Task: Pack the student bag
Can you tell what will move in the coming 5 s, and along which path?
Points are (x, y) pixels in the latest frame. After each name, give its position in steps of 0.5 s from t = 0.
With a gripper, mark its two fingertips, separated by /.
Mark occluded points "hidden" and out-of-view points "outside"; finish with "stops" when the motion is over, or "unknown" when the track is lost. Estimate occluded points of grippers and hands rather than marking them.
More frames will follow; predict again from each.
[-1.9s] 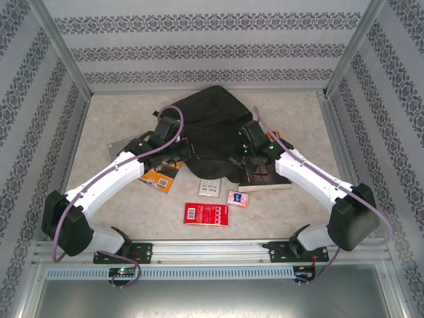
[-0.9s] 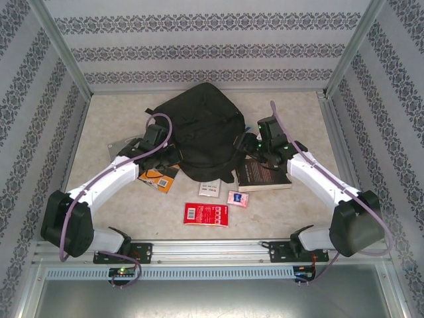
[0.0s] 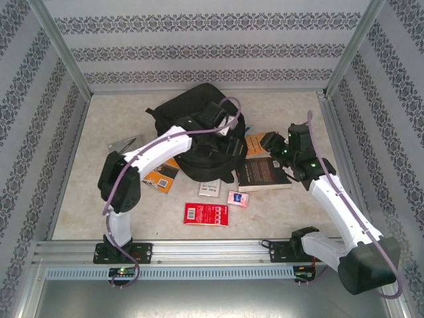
black backpack: (201, 132) (201, 132) (201, 132) (201, 132) (201, 131) (201, 128) (191, 117) (173, 104) (168, 107) (171, 108) (176, 105)
robot's left gripper: (225, 147)/(238, 150) (231, 150)/(239, 152) (233, 146)/(240, 147) (235, 149)/(235, 149) (226, 136)/(226, 136) (227, 125)/(228, 125) (197, 94)/(197, 94) (169, 60)/(170, 60) (183, 75)/(183, 75) (184, 74)/(185, 74) (183, 71)/(183, 71)
robot's right gripper: (264, 140)/(273, 148) (263, 149)/(271, 156) (256, 151)/(263, 157) (248, 155)/(255, 159) (224, 144)/(236, 151) (235, 145)/(236, 145) (220, 102)/(228, 106) (223, 111)/(238, 116) (241, 134)/(250, 141) (243, 133)/(244, 135) (243, 123)/(249, 129)

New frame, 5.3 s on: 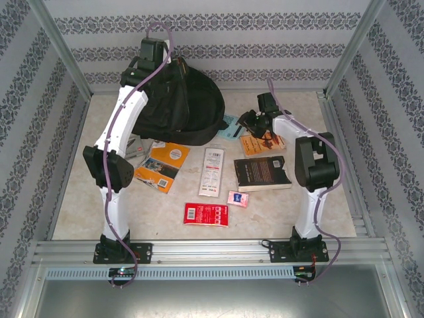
black backpack: (178, 104) (177, 105) (176, 104) (179, 105) (186, 114) (194, 121) (196, 121) (196, 119) (190, 115) (191, 117) (191, 119)
light blue calculator: (230, 127) (228, 125) (235, 118) (254, 107) (243, 114) (232, 112) hidden hidden hidden hidden hidden
robot's left gripper: (180, 69)/(180, 69) (178, 69)/(178, 69) (178, 70)/(178, 70) (178, 67)/(178, 67) (195, 80)/(196, 80) (203, 87)/(203, 87) (213, 91)/(213, 91) (214, 88)/(214, 88) (193, 72)/(193, 72) (203, 82)/(205, 81) (186, 79)/(198, 75)
robot's right gripper: (241, 124)/(248, 130) (239, 127)/(241, 129) (244, 123)/(245, 124) (270, 110)/(271, 111) (261, 115)/(262, 115) (249, 110)/(250, 111) (225, 121)/(226, 122) (197, 100)/(204, 108) (213, 94)/(228, 104) (237, 122)/(255, 127) (228, 153)/(248, 154)

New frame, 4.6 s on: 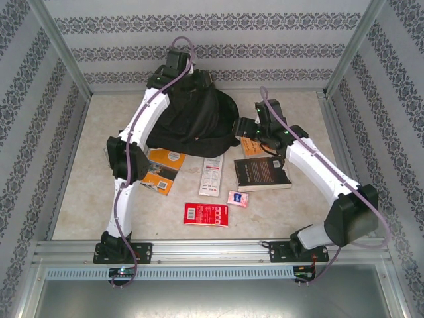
small pink packet: (238, 199) (238, 199) (238, 199) (238, 199) (238, 199) (237, 198) (255, 166) (267, 155) (268, 158) (262, 155) (256, 145)
robot's left gripper: (202, 83)/(208, 81) (180, 89)/(192, 85) (163, 145)/(175, 142) (164, 148)/(175, 146) (164, 148)/(175, 146) (165, 145)/(176, 144) (184, 129)/(197, 128) (226, 114)/(242, 115) (220, 118)/(235, 119) (225, 119)/(225, 119) (216, 92)/(217, 92)
robot's right gripper: (238, 127)/(256, 132) (229, 164)/(249, 166) (229, 194)/(253, 201) (228, 195)/(250, 203) (226, 198)/(247, 203) (229, 198)/(245, 201) (241, 155)/(256, 162) (262, 147)/(276, 157) (262, 150)/(275, 160) (260, 154)/(272, 162) (253, 144)/(264, 151)

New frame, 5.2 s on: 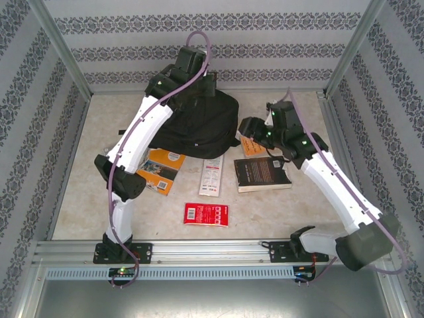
black backpack: (189, 120) (189, 120) (189, 120) (189, 120) (189, 120) (192, 122) (195, 125) (188, 127) (189, 130) (195, 129) (194, 132)
small pink packet: (247, 134) (266, 133) (271, 144) (269, 143) (267, 143) (253, 138) (236, 133) (233, 142) (235, 149) (244, 148) (236, 126)
robot's left gripper: (211, 83)/(211, 83) (220, 117)/(235, 121) (219, 120)/(233, 125) (218, 119)/(233, 125) (219, 125)/(230, 129) (222, 128)/(223, 128) (224, 127)/(225, 127) (222, 135)/(222, 135) (225, 138)/(225, 138) (212, 112)/(213, 112) (204, 118)/(204, 119)
robot's right gripper: (242, 127)/(253, 134) (264, 127)/(274, 136) (265, 135)/(275, 144) (263, 135)/(272, 143) (262, 135)/(271, 144) (256, 137)/(265, 146) (232, 126)/(240, 134) (229, 137)/(236, 144) (229, 143)/(237, 151) (239, 142)/(248, 148) (235, 106)/(246, 111)

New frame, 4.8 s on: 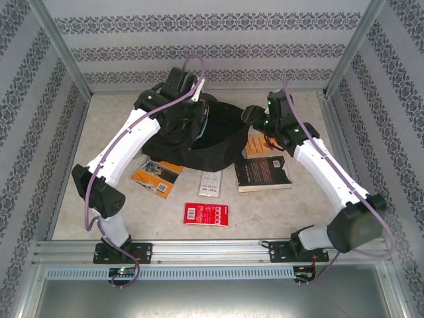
black backpack: (195, 131) (193, 134) (189, 132) (189, 132) (190, 132) (185, 123) stops
light blue calculator: (195, 125) (193, 129) (187, 129) hidden hidden hidden hidden hidden hidden hidden hidden
small pink packet: (249, 122) (215, 131) hidden hidden hidden hidden hidden hidden hidden hidden hidden
robot's left gripper: (204, 112)/(205, 112) (203, 116)/(204, 116) (202, 111)/(202, 112) (195, 106)/(196, 106) (199, 112)/(200, 112) (185, 100)/(193, 100) (189, 152)/(193, 151) (196, 182)/(197, 182) (196, 183)/(196, 183) (197, 184)/(197, 184) (199, 186)/(200, 186)
robot's right gripper: (247, 115)/(257, 121) (210, 125)/(220, 130) (188, 123)/(200, 133) (185, 118)/(199, 128) (214, 136)/(231, 139) (210, 176)/(228, 180) (208, 171)/(225, 178) (208, 170)/(224, 178) (209, 169)/(223, 179) (203, 169)/(210, 176) (206, 176)/(208, 177)

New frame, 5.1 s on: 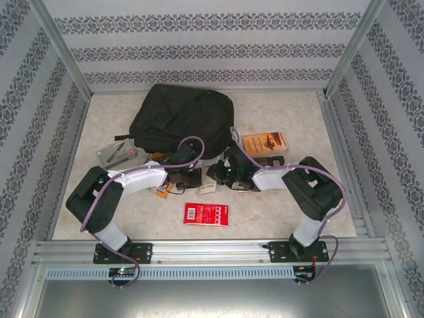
black backpack: (182, 122) (182, 122) (183, 123) (184, 123) (184, 123) (184, 123) (184, 123) (187, 126) (192, 131) (192, 140) (192, 147)
light blue calculator: hidden hidden hidden hidden hidden hidden hidden hidden (195, 124) (195, 132) (194, 138)
long white stationery pack: (209, 169) (217, 171) (248, 165) (268, 164) (268, 165) (268, 166) (267, 166) (262, 156) (250, 137) (232, 149) (217, 159)
robot's left gripper: (199, 184)/(199, 184) (195, 177)/(196, 177) (201, 143)/(215, 145) (217, 123)/(234, 127) (218, 128)/(230, 132) (221, 128)/(225, 130) (221, 125)/(222, 125) (216, 114)/(217, 114) (204, 110)/(205, 111) (194, 125)/(194, 126) (196, 128)/(196, 128)
robot's right gripper: (207, 175)/(208, 176) (214, 176)/(215, 177) (243, 171)/(244, 172) (265, 171)/(266, 172) (266, 173)/(267, 174) (264, 172)/(266, 173) (263, 173)/(265, 174) (258, 161)/(259, 162) (246, 144)/(248, 145) (219, 153)/(221, 154) (211, 166)/(212, 168)

